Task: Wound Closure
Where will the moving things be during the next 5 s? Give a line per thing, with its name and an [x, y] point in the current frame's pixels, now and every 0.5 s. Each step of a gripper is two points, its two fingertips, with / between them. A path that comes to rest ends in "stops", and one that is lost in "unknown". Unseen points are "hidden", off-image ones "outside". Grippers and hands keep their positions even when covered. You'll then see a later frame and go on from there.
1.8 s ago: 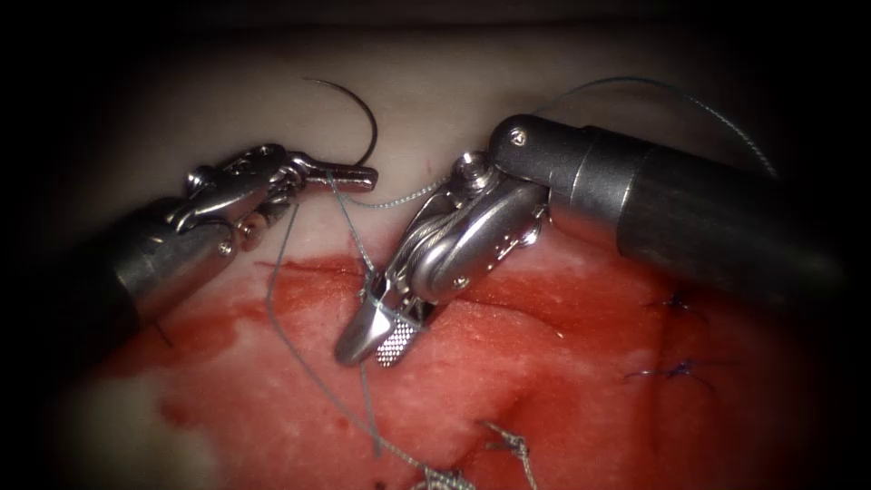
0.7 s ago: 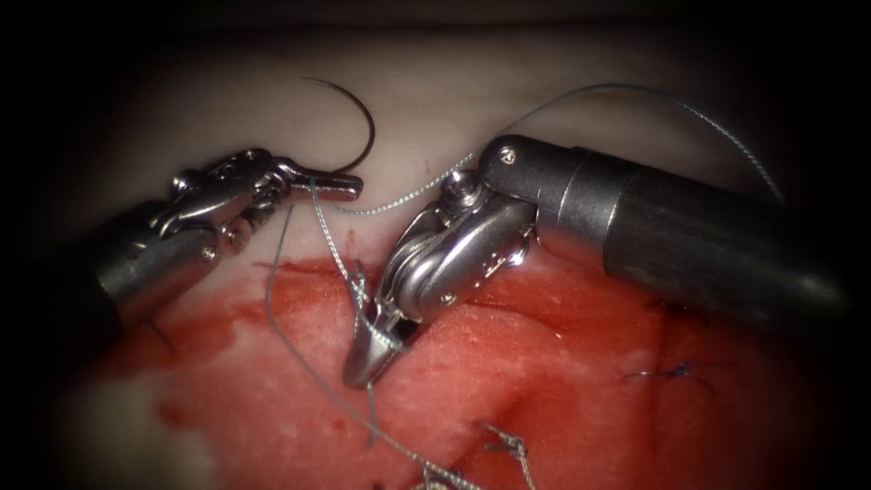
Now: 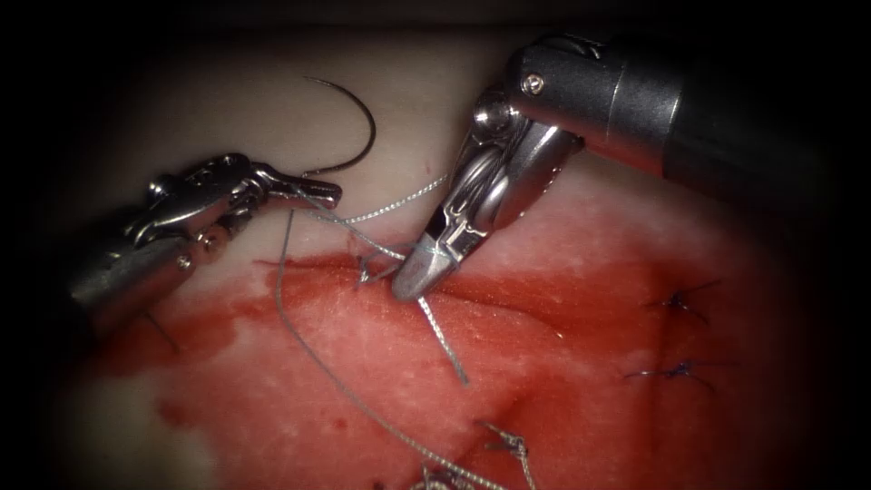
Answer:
curved suture needle: [354, 125] [350, 128] [347, 131] [333, 164] [319, 198] [334, 233] [384, 267] [380, 284] [159, 234] [114, 227] [124, 192]
grey braided suture thread: [388, 286] [395, 293] [401, 299] [421, 308] [441, 316] [450, 312] [438, 317] [427, 319] [417, 314] [415, 313] [407, 280]
left gripper: [340, 192]/[335, 204] [316, 238]/[311, 249] [293, 283]/[287, 294] [289, 360]/[282, 371] [285, 436]/[276, 447] [282, 482]/[273, 488] [274, 487]/[265, 488] [267, 488]/[257, 488] [261, 488]/[252, 488] [260, 488]/[250, 488] [261, 389]/[253, 399]
right gripper: [397, 295]/[407, 298] [391, 236]/[395, 233] [385, 177]/[382, 167] [397, 160]/[394, 150] [409, 143]/[406, 132] [412, 137]/[409, 126] [408, 139]/[406, 128] [404, 140]/[403, 129] [405, 137]/[404, 126] [407, 135]/[405, 124] [428, 127]/[449, 79]

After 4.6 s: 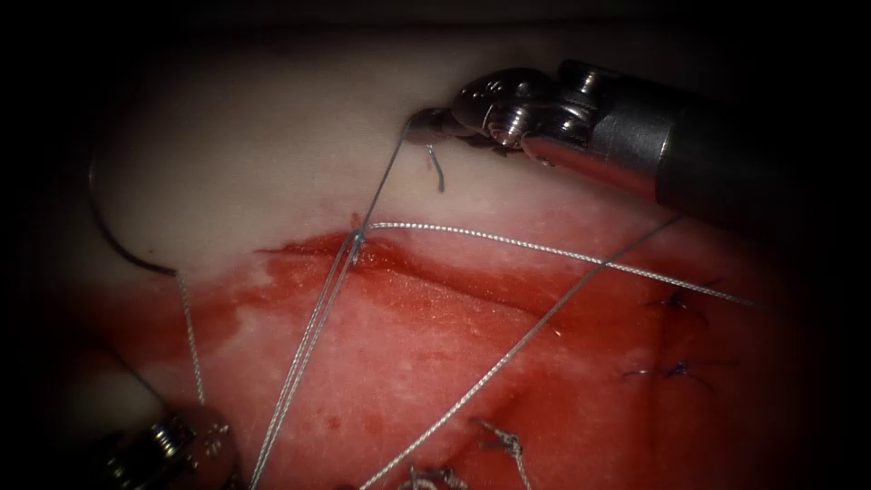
curved suture needle: [114, 227] [127, 184] [128, 200] stops
grey braided suture thread: [415, 313] [406, 272] [392, 254] [399, 230] [386, 225] [378, 229] [376, 240] [379, 244] [385, 247] [404, 251] [412, 253]
left gripper: [260, 488]/[250, 488] [261, 363]/[253, 376] [246, 200]/[243, 213] [246, 89]/[247, 102] [275, 65]/[278, 79] [304, 74]/[308, 89] [308, 79]/[311, 94] [325, 91]/[328, 107] [338, 121]/[341, 135] [355, 185]/[356, 199] [366, 216]/[366, 228]
right gripper: [407, 135]/[406, 124] [433, 125]/[460, 68] [446, 115]/[482, 64] [472, 110]/[504, 76] [464, 150]/[467, 140] [398, 164]/[400, 155] [331, 197]/[334, 188] [322, 211]/[323, 201] [315, 207]/[317, 200] [318, 169]/[319, 178] [314, 134]/[311, 144]

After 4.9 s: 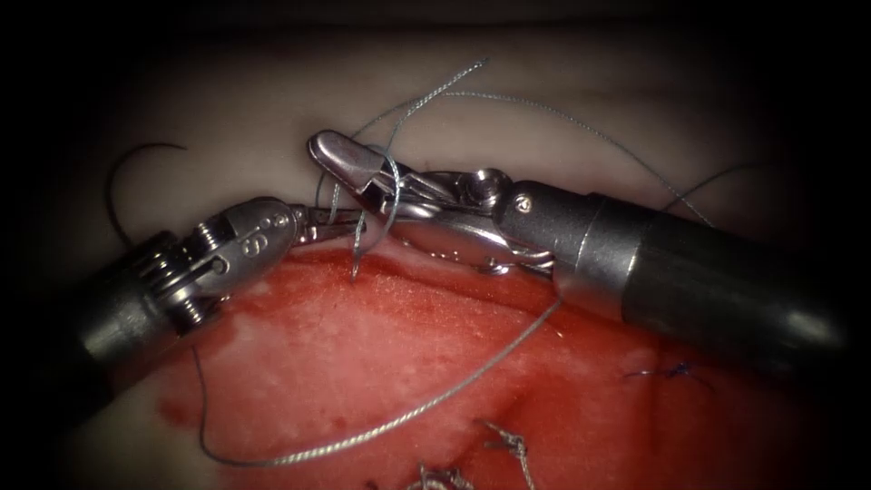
curved suture needle: [129, 201] [129, 201] [129, 201] [129, 201] [144, 192] stops
grey braided suture thread: [415, 253] [401, 255] [410, 249] [415, 246] [422, 242] [422, 242] [414, 233] [408, 224] stops
left gripper: [370, 214]/[370, 226] [351, 223]/[351, 235] [349, 231]/[349, 243] [348, 235]/[347, 248] [350, 235]/[348, 248] [351, 238]/[350, 250] [353, 250]/[350, 260] [355, 263]/[351, 273] [356, 265]/[352, 274] [353, 261]/[350, 271] [352, 259]/[349, 269]
right gripper: [313, 139]/[310, 148] [320, 117]/[316, 128] [297, 137]/[294, 146] [286, 146]/[284, 154] [267, 161]/[297, 154] [260, 166]/[314, 161] [255, 181]/[310, 171] [255, 193]/[302, 179] [275, 178]/[304, 166] [263, 190]/[310, 170] [263, 194]/[315, 172]

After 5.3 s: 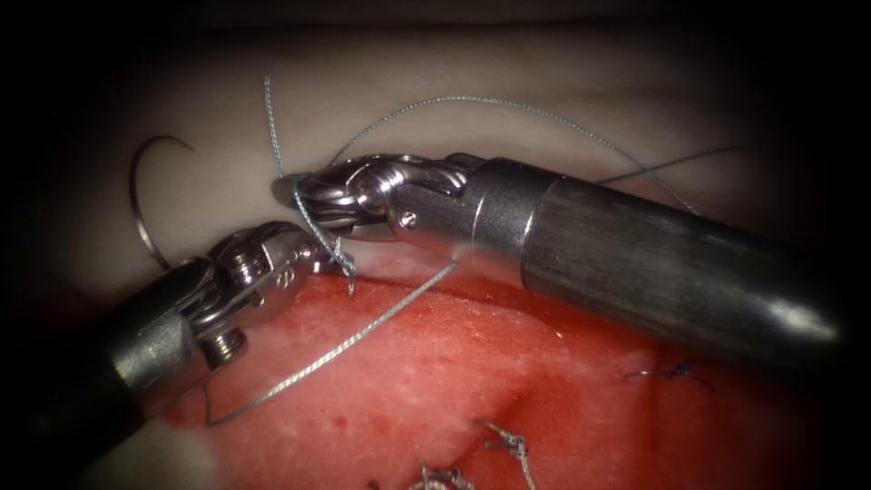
grey braided suture thread: [406, 223] [409, 225] [416, 229] [429, 235] [435, 240] [434, 245] [431, 250] [427, 257] stops
left gripper: [352, 259]/[350, 269] [350, 239]/[348, 251] [326, 167]/[327, 178] [321, 112]/[324, 123] [335, 99]/[336, 110] [341, 96]/[343, 108] [338, 94]/[339, 106] [329, 90]/[331, 101] [328, 88]/[329, 99] [315, 59]/[318, 68] [303, 29]/[307, 37]
right gripper: [274, 188]/[317, 171] [297, 196]/[312, 185] [348, 248]/[351, 238] [366, 338]/[364, 327] [363, 384]/[357, 373] [343, 395]/[335, 383] [320, 409]/[312, 396] [306, 425]/[298, 412] [312, 419]/[303, 407] [373, 347]/[367, 327] [435, 275]/[431, 247]

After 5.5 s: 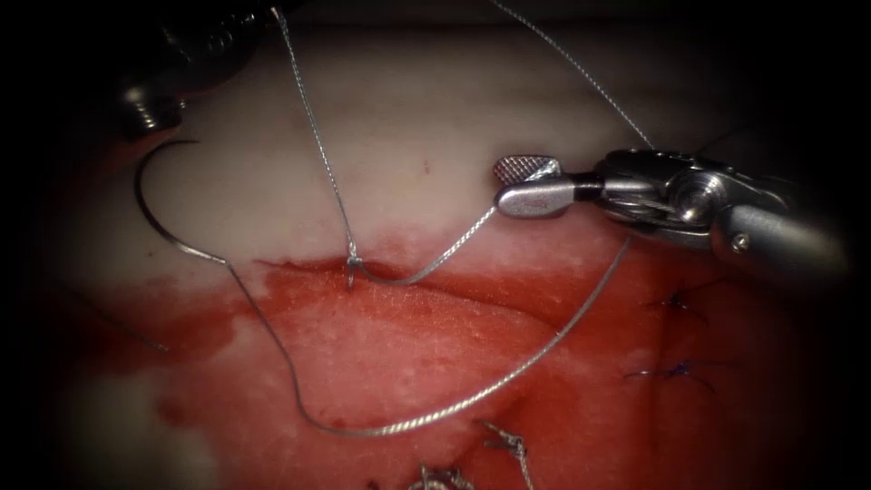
curved suture needle: [157, 204] [156, 204] [179, 193] [195, 184] stops
grey braided suture thread: [419, 252] [414, 253] [400, 240] [399, 229] [397, 229] [390, 227] [383, 226] stops
left gripper: [290, 0]/[295, 5] [294, 0]/[299, 3] [311, 0]/[315, 1] [320, 0]/[324, 2] [319, 0]/[323, 3] [320, 0]/[324, 3] stops
right gripper: [497, 203]/[495, 167] [511, 187]/[508, 155] [394, 230]/[397, 190] [348, 244]/[352, 201] [348, 238]/[354, 196] [316, 240]/[323, 199] [282, 241]/[292, 200] [274, 232]/[284, 196] [276, 207]/[279, 195] [268, 233]/[278, 195] [274, 218]/[279, 200]

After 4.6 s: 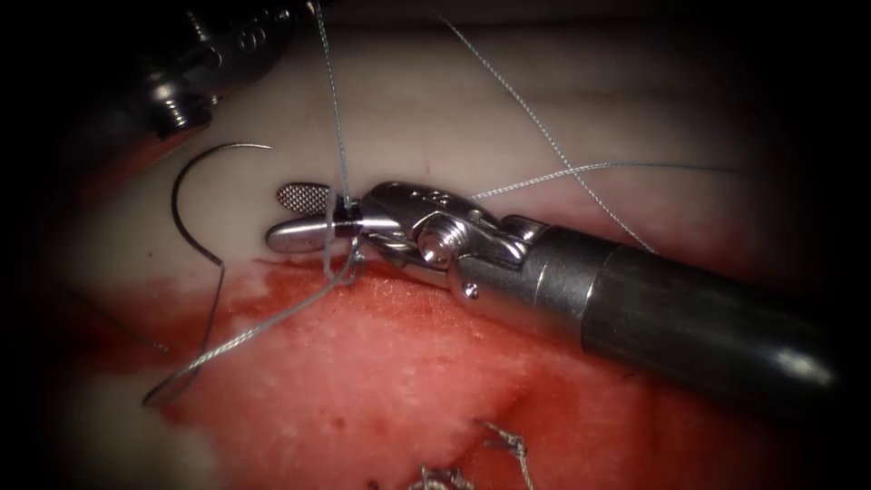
grey braided suture thread: [378, 229] [381, 225] [369, 220] [365, 221] [369, 229] [366, 242] [358, 248] [351, 253] [351, 253] [351, 252] [348, 246]
left gripper: [324, 0]/[328, 5] [327, 0]/[331, 5] [257, 0]/[260, 4] [222, 25]/[223, 49] [216, 73]/[207, 136] [179, 109]/[144, 166] [171, 128]/[117, 188] [246, 133]/[163, 240] [347, 158]/[282, 255] [407, 187]/[380, 237] [421, 195]/[415, 210]
right gripper: [267, 240]/[278, 195] [276, 212]/[279, 201] [322, 187]/[334, 163] [403, 145]/[414, 116] [492, 101]/[496, 75] [463, 118]/[469, 90] [452, 121]/[458, 92] [447, 126]/[455, 97] [443, 130]/[452, 101] stops

